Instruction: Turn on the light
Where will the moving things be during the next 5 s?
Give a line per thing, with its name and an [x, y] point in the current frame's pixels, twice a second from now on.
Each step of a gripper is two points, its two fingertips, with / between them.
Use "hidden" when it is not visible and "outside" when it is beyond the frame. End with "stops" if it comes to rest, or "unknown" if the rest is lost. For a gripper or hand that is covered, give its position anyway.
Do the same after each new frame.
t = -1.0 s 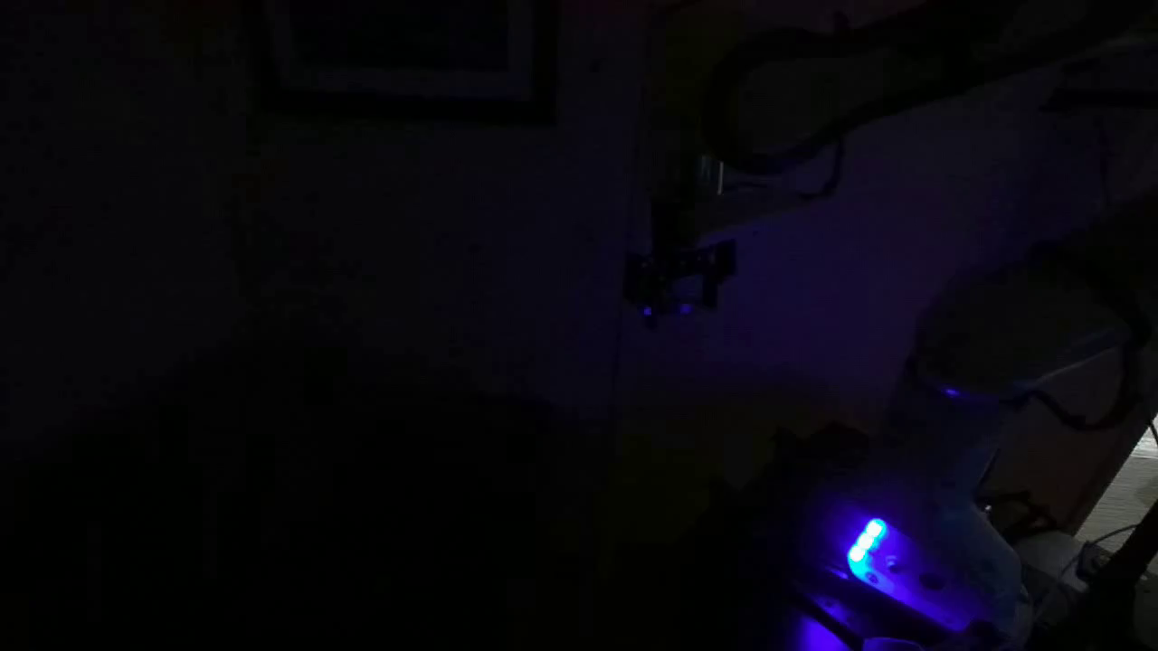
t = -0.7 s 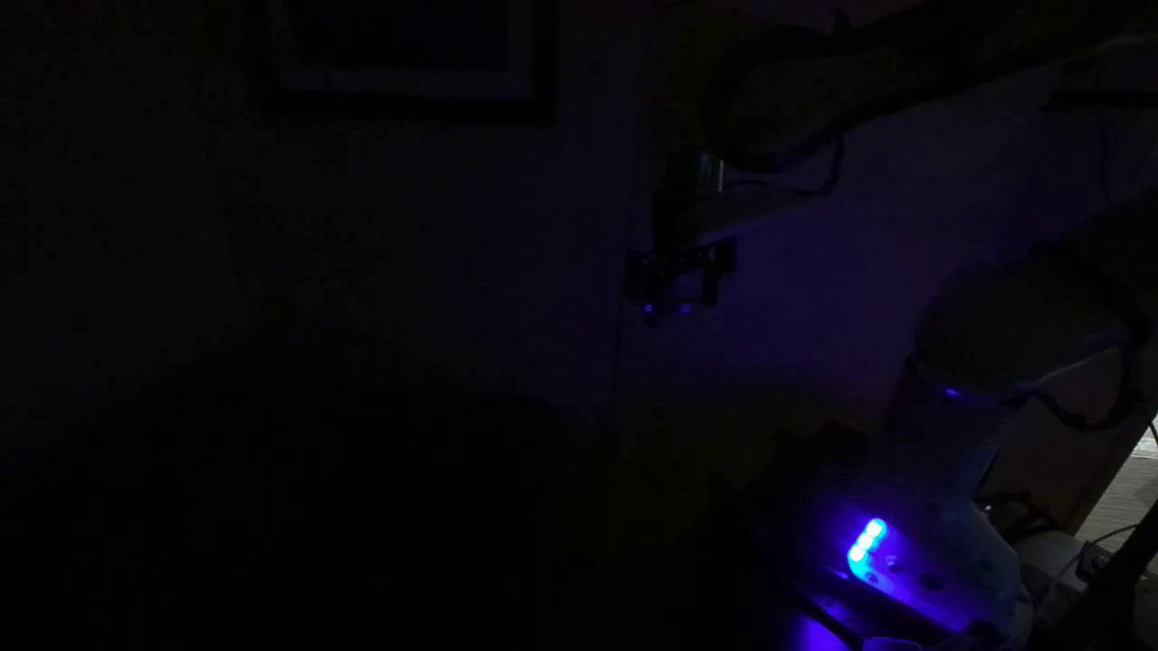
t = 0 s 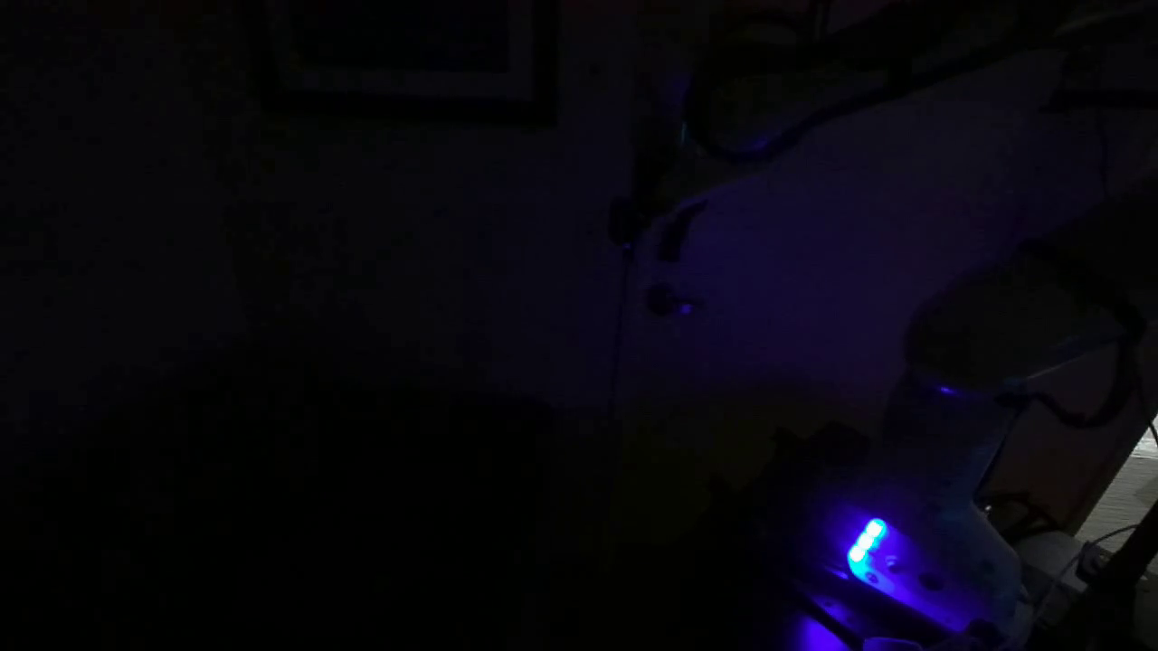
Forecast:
gripper: [677, 236]/[630, 256] [655, 177]/[608, 194] [655, 178]/[608, 192] [632, 186]/[586, 196] [611, 210]/[570, 215] [603, 210]/[564, 213] [602, 214]/[562, 216] [606, 224]/[576, 225] [595, 224]/[588, 224] [599, 230]/[599, 230] [599, 229]/[599, 229]

